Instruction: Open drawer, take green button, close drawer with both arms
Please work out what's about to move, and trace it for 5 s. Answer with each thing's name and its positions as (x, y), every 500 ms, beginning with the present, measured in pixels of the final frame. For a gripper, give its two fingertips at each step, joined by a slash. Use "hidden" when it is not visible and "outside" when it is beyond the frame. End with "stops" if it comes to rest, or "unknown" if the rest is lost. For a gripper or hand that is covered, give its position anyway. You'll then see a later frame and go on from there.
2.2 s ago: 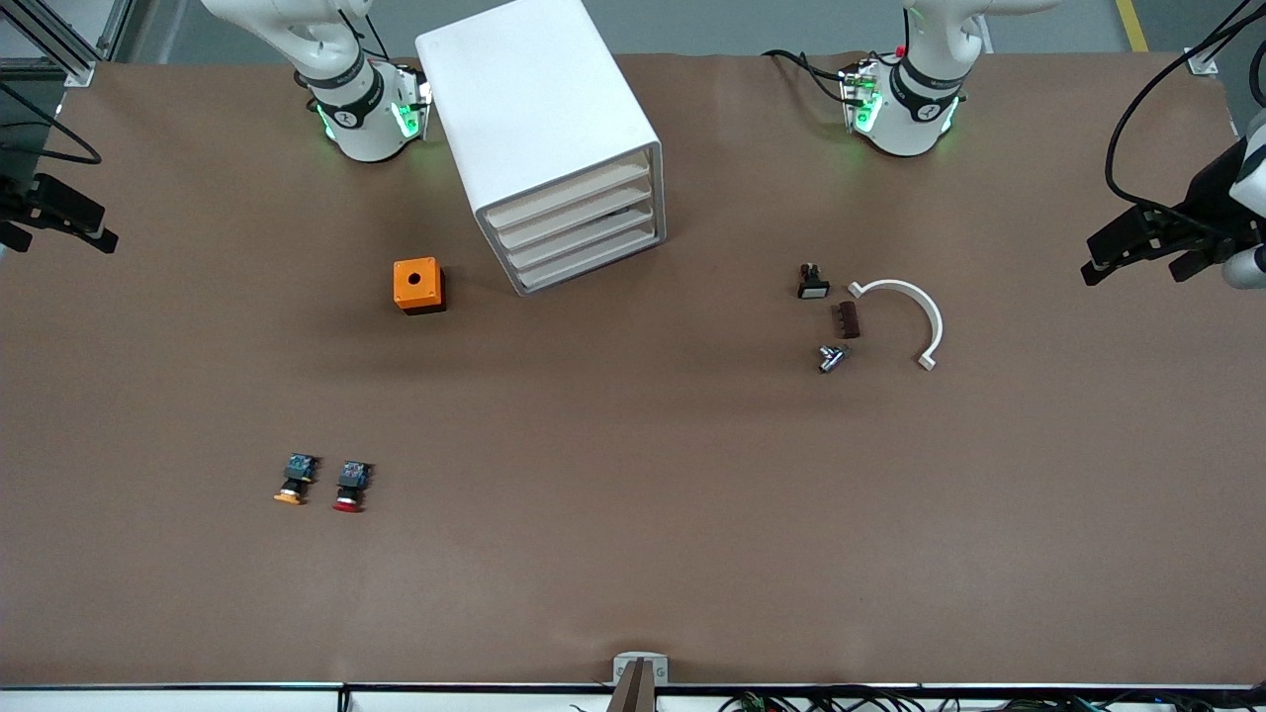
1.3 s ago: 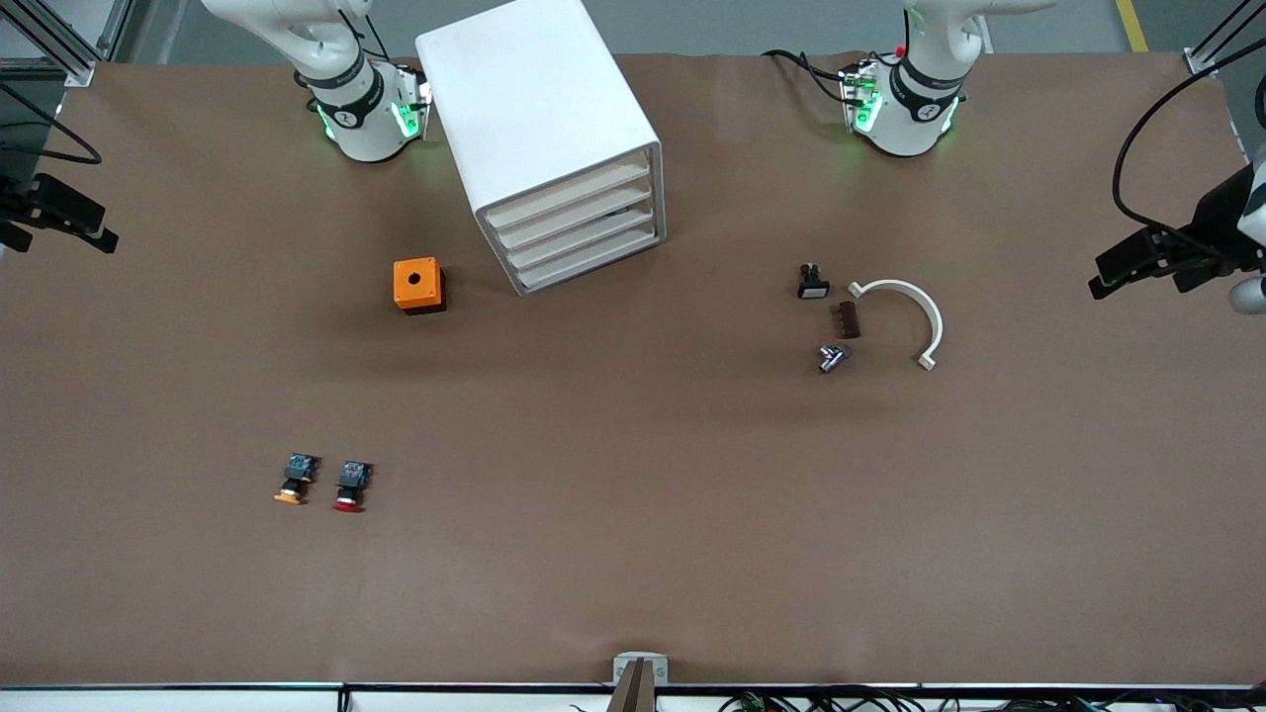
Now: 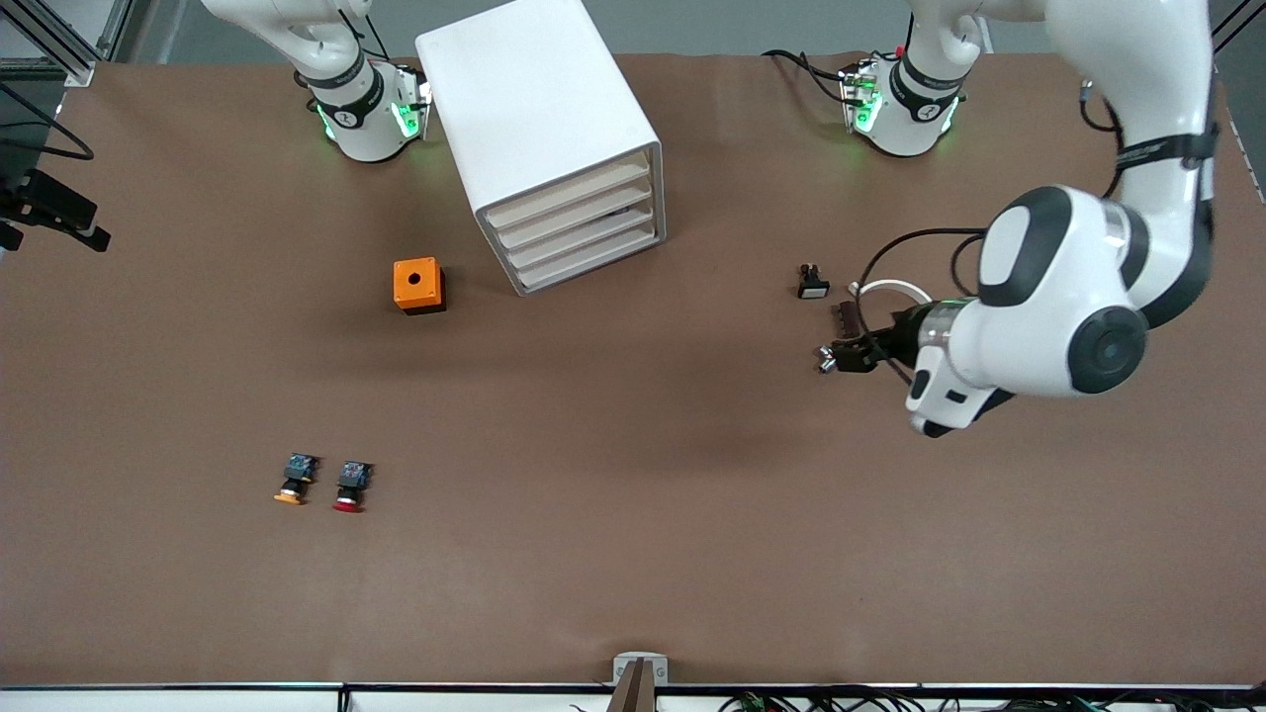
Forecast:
white drawer: (568, 214) (568, 214) (568, 214) (568, 214) (568, 214) (568, 214) (568, 214) (568, 214) (568, 214) (574, 223) (586, 249)
robot's left gripper: (833, 348)/(887, 319) (723, 340)/(752, 288) (674, 318)/(681, 268) (658, 284)/(657, 244) (646, 250)/(645, 226) (643, 243)/(642, 222) (635, 226)/(634, 208) (629, 212)/(629, 201) (629, 208)/(629, 204) (636, 221)/(635, 218) (651, 263)/(651, 259)
robot's right gripper: (23, 244)/(104, 245) (23, 244)/(104, 245) (22, 244)/(104, 245) (25, 245)/(106, 246) (47, 273)/(124, 276) (82, 309)/(154, 312) (86, 313)/(157, 318) (121, 300)/(186, 317) (132, 297)/(193, 316) (220, 293)/(273, 324) (375, 303)/(423, 342)

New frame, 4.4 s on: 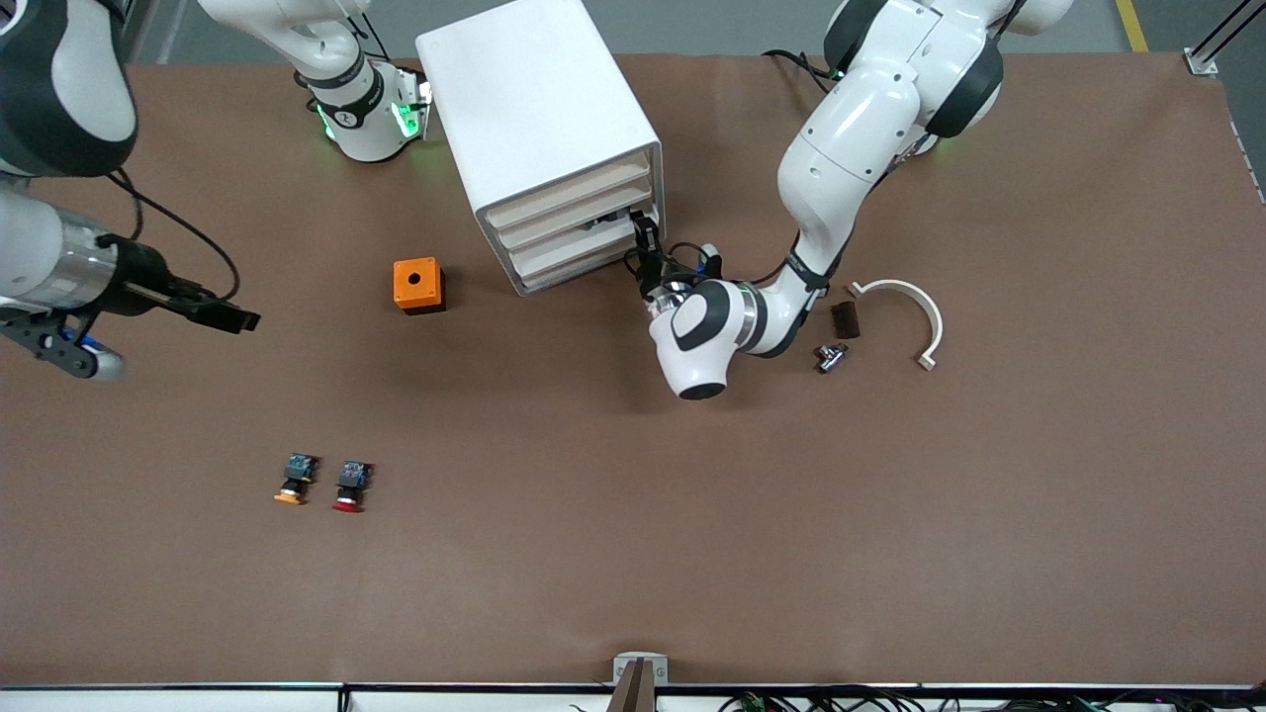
white drawer: (572, 220) (585, 245) (595, 267) stops
green push button: hidden hidden (633, 271) (633, 271) (633, 271) (633, 271) (633, 271) (633, 271) (633, 271) (592, 327) (472, 408)
robot's left gripper: (634, 216)/(634, 213) (649, 258)/(649, 254) (660, 283)/(659, 274) (664, 320)/(671, 282) (679, 361)/(710, 316) (693, 405)/(730, 365) (705, 434)/(750, 399) (712, 435)/(761, 403) (708, 433)/(759, 404) (690, 422)/(740, 396) (661, 408)/(710, 383)
robot's right gripper: (202, 293)/(257, 322) (351, 303)/(399, 341) (502, 299)/(542, 342) (570, 284)/(604, 328) (602, 274)/(633, 315) (615, 261)/(644, 302) (625, 253)/(652, 292) (632, 256)/(652, 284) (641, 270)/(652, 285) (583, 316)/(599, 329) (444, 403)/(464, 408)

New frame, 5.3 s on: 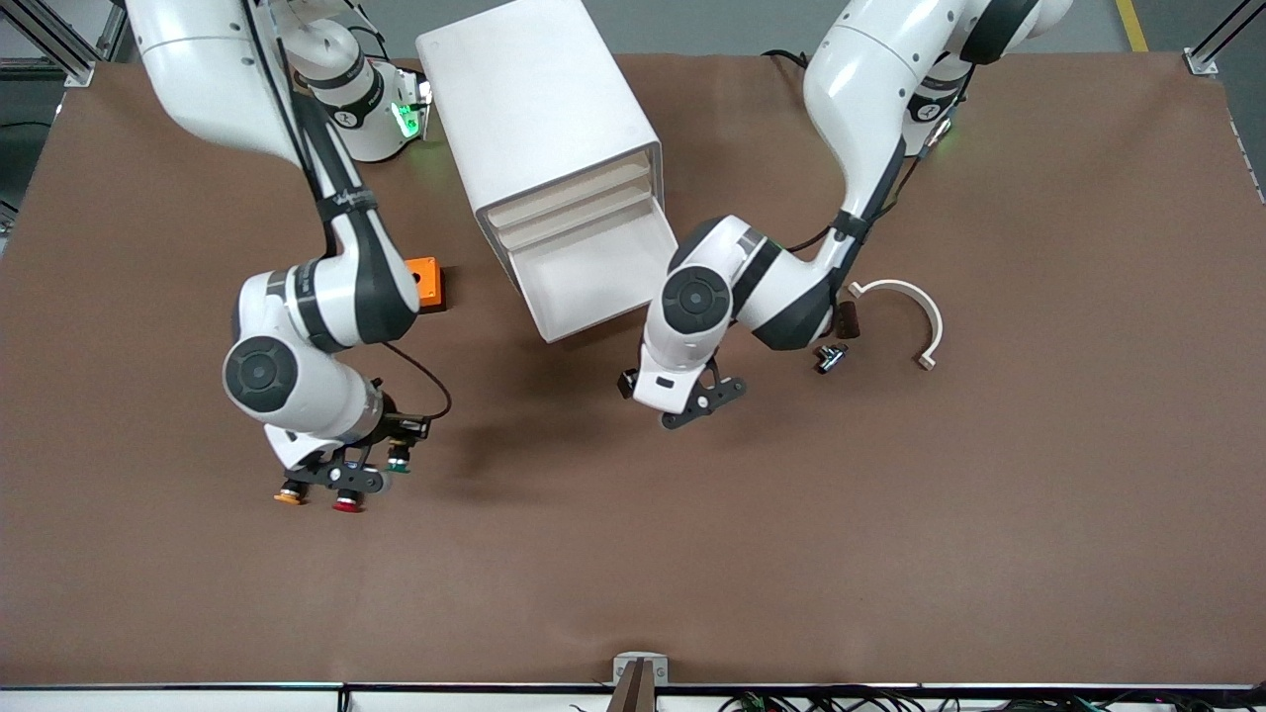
white drawer: (595, 267) (589, 254) (582, 241) (573, 224) (568, 215) stops
green push button: (400, 453) (400, 465) (401, 478) stops
robot's left gripper: (636, 387)/(685, 363) (603, 353)/(651, 333) (578, 322)/(625, 301) (558, 294)/(603, 272) (544, 274)/(586, 248) (545, 278)/(587, 252) (566, 341)/(612, 312) (752, 347)/(809, 318) (944, 321)/(1010, 306) (1024, 302)/(1099, 298) (1024, 257)/(1098, 256)
robot's right gripper: (393, 432)/(413, 435) (377, 461)/(396, 463) (390, 471)/(409, 472) (393, 472)/(412, 473) (393, 476)/(415, 477) (350, 478)/(404, 478) (222, 439)/(283, 439) (123, 371)/(195, 372) (111, 363)/(189, 358) (87, 360)/(164, 357) (56, 354)/(135, 355)

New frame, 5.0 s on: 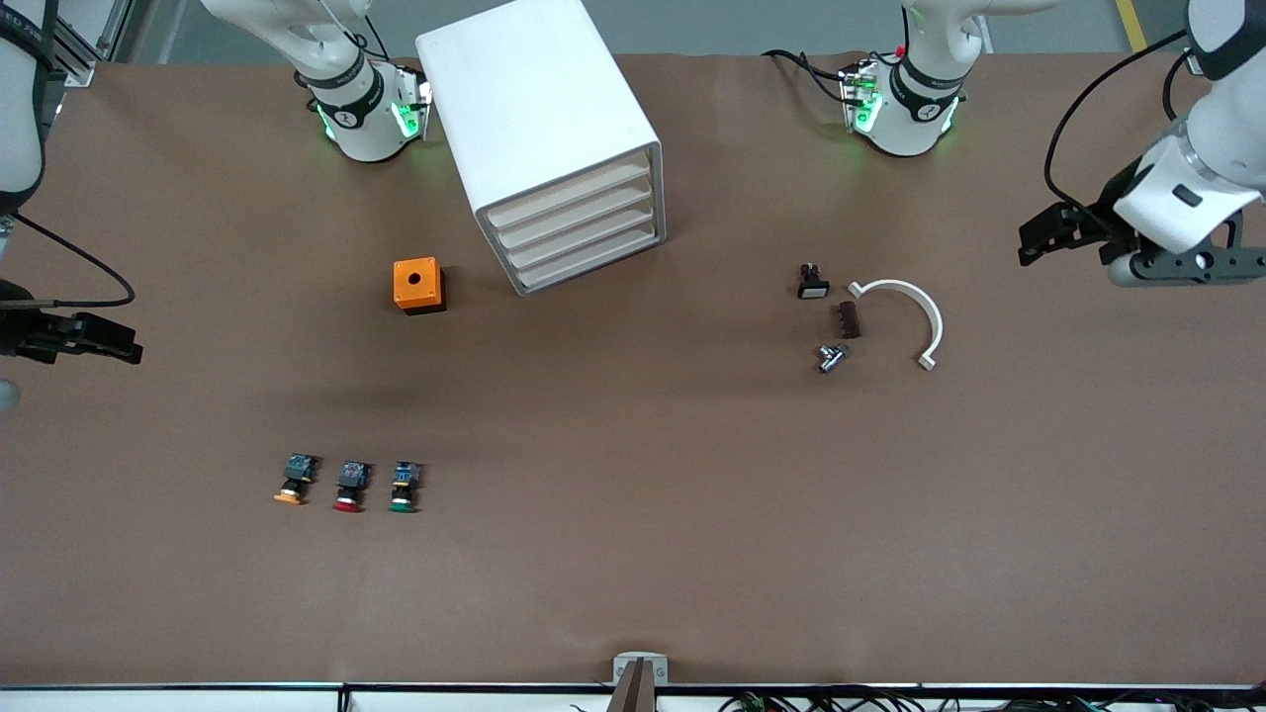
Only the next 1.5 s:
robot's left gripper: (1024, 258)/(1098, 256) (1046, 255)/(1123, 252) (1065, 290)/(1145, 290) (1062, 283)/(1143, 283)
robot's right gripper: (57, 355)/(135, 355) (29, 323)/(109, 325) (33, 287)/(114, 287) (48, 263)/(127, 261)

